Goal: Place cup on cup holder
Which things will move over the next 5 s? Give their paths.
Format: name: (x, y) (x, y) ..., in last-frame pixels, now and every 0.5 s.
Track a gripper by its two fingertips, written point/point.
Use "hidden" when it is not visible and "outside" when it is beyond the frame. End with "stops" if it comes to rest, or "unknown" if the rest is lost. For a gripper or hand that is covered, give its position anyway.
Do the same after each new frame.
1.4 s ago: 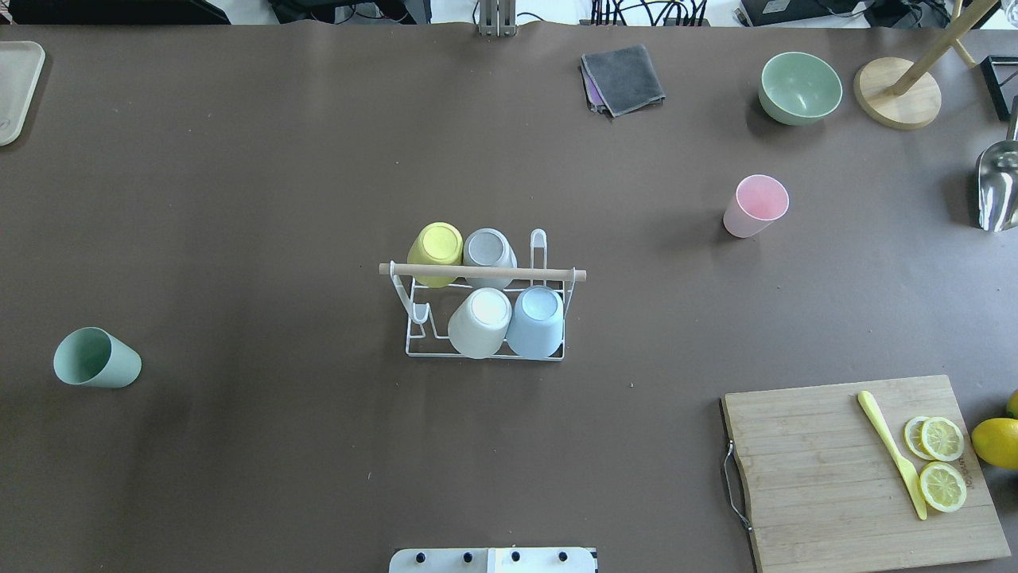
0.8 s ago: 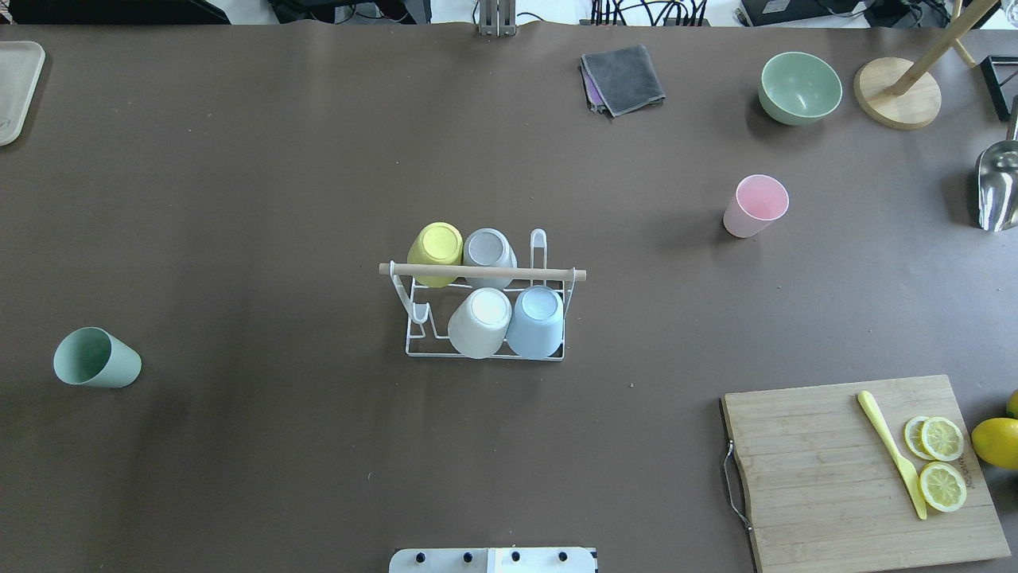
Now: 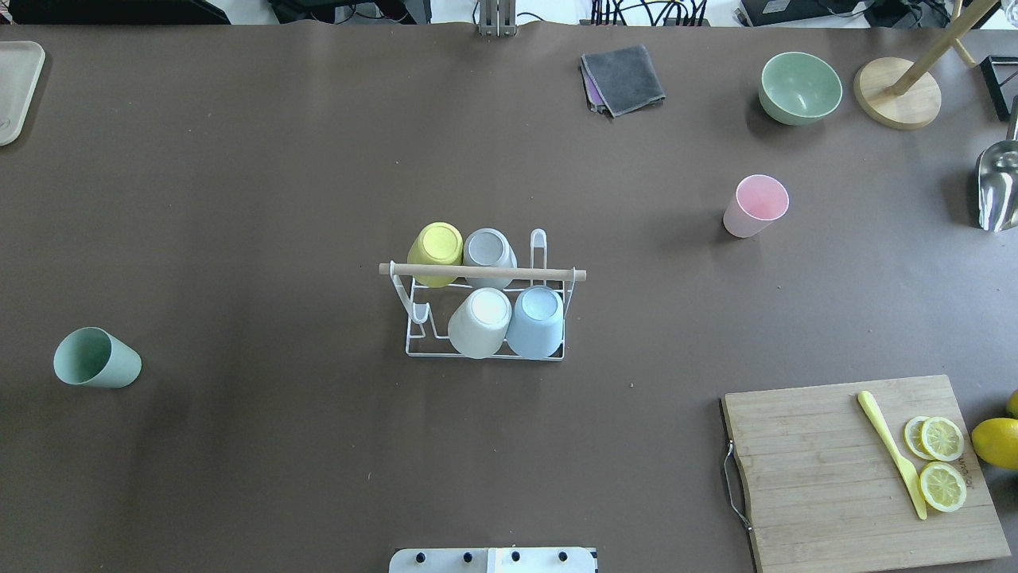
robot's left gripper: outside outside outside outside outside outside/(37, 219) (33, 225)/(101, 239) (60, 259)/(125, 270) (70, 283)/(133, 293) (77, 305)/(141, 311) (80, 321)/(142, 327)
robot's right gripper: outside outside outside (943, 192)/(1000, 181) (892, 190)/(944, 168) (842, 203)/(887, 167) (782, 184)/(818, 146) (740, 179)/(768, 136) (719, 207)/(739, 161) (723, 222)/(736, 174) (727, 234)/(735, 185)

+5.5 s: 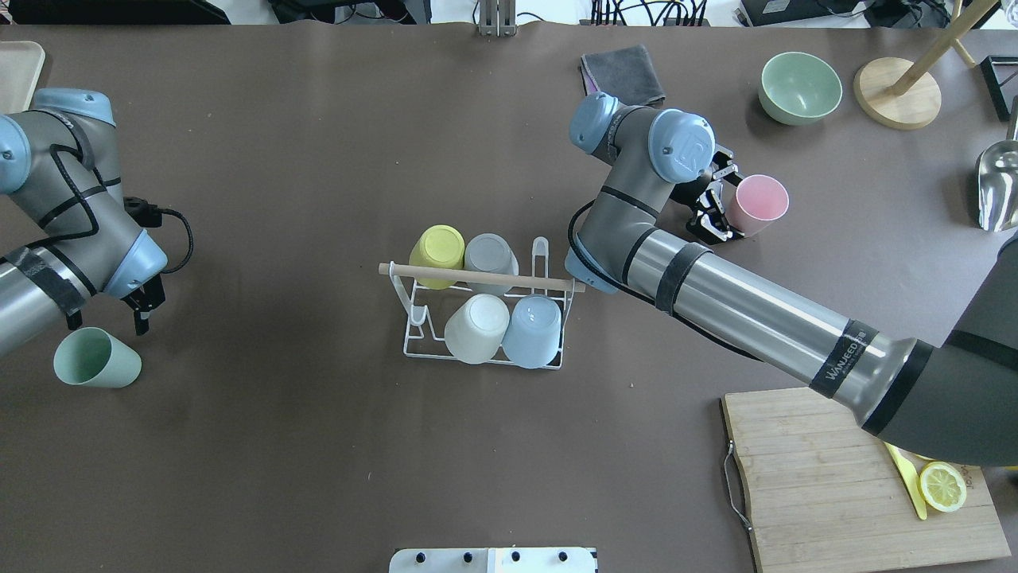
pink cup: (756, 205) (761, 201) (766, 198) (773, 196) (777, 188) (810, 173) (869, 148) hidden (873, 159) (839, 115) (815, 95)
mint green cup: (97, 358) (97, 358) (97, 358) (97, 358) (97, 358) (97, 358) (97, 358) (97, 358) (97, 358) (96, 358) (71, 343)
robot's left gripper: (76, 328)/(139, 334) (76, 335)/(139, 339) (78, 338)/(142, 341) (81, 342)/(145, 344) (75, 354)/(139, 355) (73, 360)/(136, 361) (82, 369)/(145, 369) (82, 371)/(145, 371) (86, 374)/(142, 374) (89, 375)/(135, 375) (64, 356)/(112, 359)
robot's right gripper: (738, 236)/(742, 188) (753, 227)/(754, 179) (759, 228)/(760, 180) (765, 232)/(766, 184) (769, 227)/(769, 184) (803, 209)/(804, 171) (848, 185)/(856, 146) (864, 173)/(881, 137) (848, 182)/(860, 149) (822, 148)/(826, 106) (792, 125)/(798, 79)

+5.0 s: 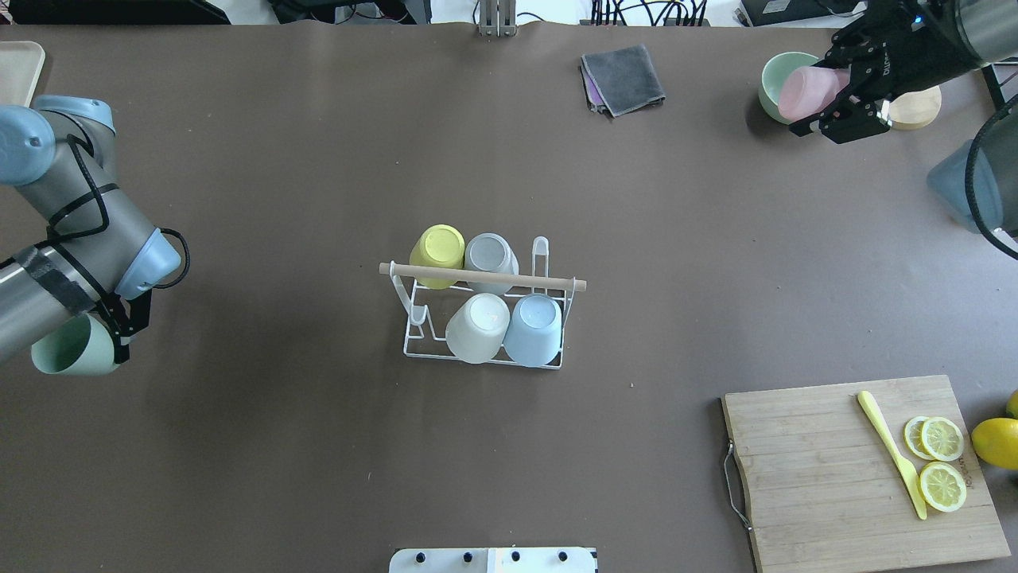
pink cup: (816, 96) (796, 90) (727, 121) (662, 159) (632, 175) (607, 178) (574, 181) (551, 185) (534, 206) (529, 214) (527, 216)
mint green cup: (75, 345) (24, 304) hidden hidden (89, 127) (110, 124) (145, 118) (197, 142) (276, 177) (328, 221) (368, 269)
robot's left gripper: (68, 359)/(116, 362) (13, 304)/(59, 317) (4, 224)/(42, 252) (37, 150)/(70, 186) (80, 111)/(115, 146) (121, 82)/(163, 109) (155, 76)/(194, 102) (214, 115)/(245, 145) (290, 143)/(324, 170) (337, 177)/(377, 209) (379, 248)/(420, 285)
robot's right gripper: (793, 126)/(799, 80) (779, 103)/(790, 56) (715, 111)/(732, 65) (619, 173)/(637, 128) (598, 187)/(617, 142) (558, 178)/(580, 135) (532, 189)/(556, 148) (512, 194)/(537, 153) (497, 220)/(522, 179) stops

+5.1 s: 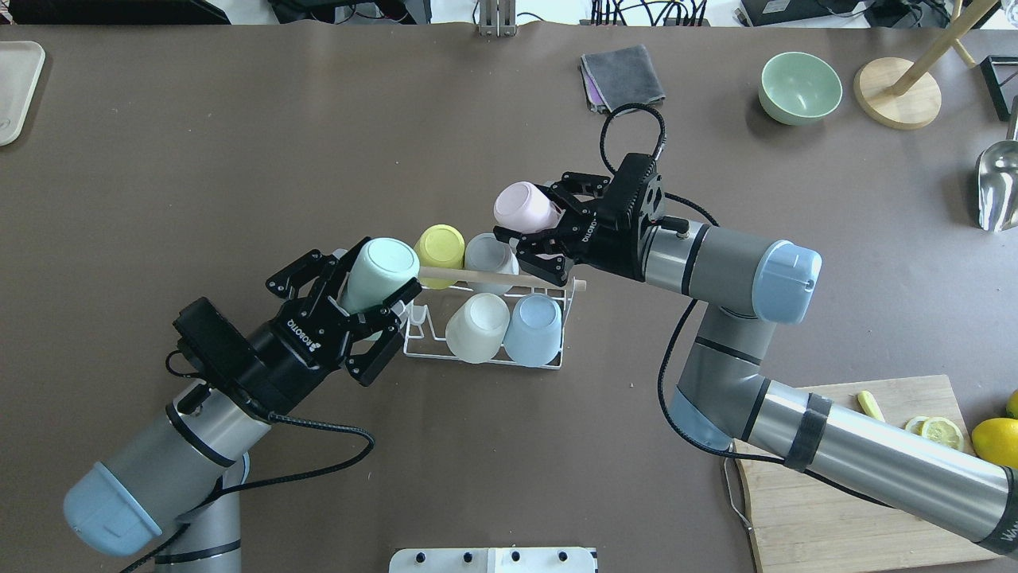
pink cup: (527, 216) (527, 222) (525, 229) (530, 240) (537, 251) (538, 258) stops
mint green cup: (377, 280) (394, 306) (400, 310) (403, 299) (406, 285) (412, 277) (412, 278) (412, 286) (413, 319) (415, 330) (415, 331)
robot's left gripper: (382, 258)/(423, 295) (395, 272)/(435, 308) (400, 273)/(440, 308) (394, 256)/(435, 290) (396, 243)/(438, 275) (407, 242)/(449, 273) (407, 244)/(449, 275) (406, 250)/(447, 282) (386, 254)/(441, 296) (375, 223)/(434, 267) (362, 109)/(427, 157)
robot's right gripper: (495, 227)/(520, 187) (495, 233)/(519, 193) (494, 243)/(517, 203) (496, 245)/(520, 205) (494, 245)/(517, 205) (492, 252)/(524, 199) (492, 249)/(525, 195) (495, 232)/(528, 177) (556, 202)/(586, 153) (662, 178)/(705, 151) (811, 182)/(879, 166)

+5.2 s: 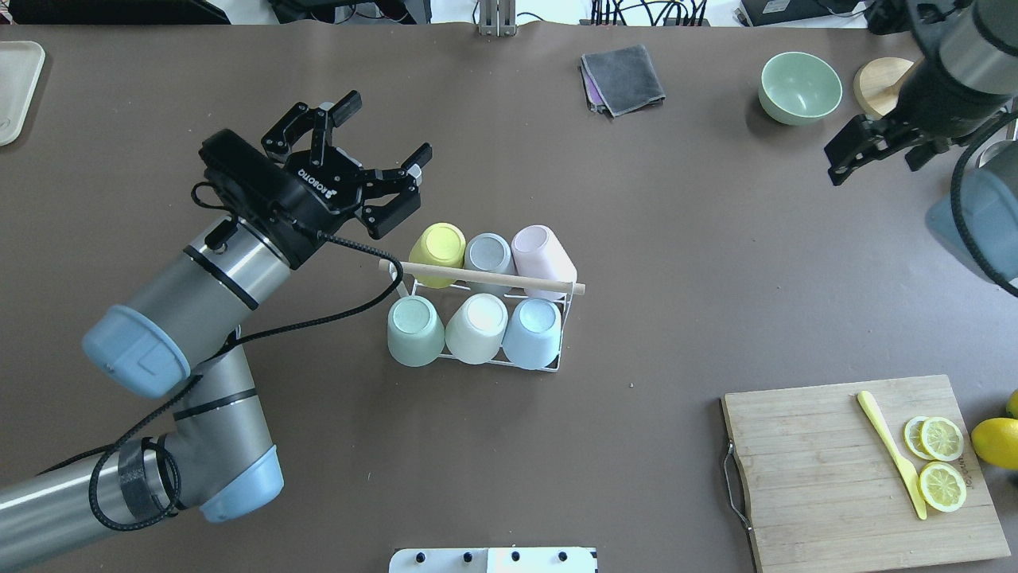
robot's left gripper: (370, 78)/(431, 127) (311, 67)/(367, 102) (192, 115)/(252, 140) (54, 172)/(122, 185) outside outside outside outside outside outside outside
robot's right gripper: (901, 176)/(979, 169) outside outside outside outside outside outside outside outside stops

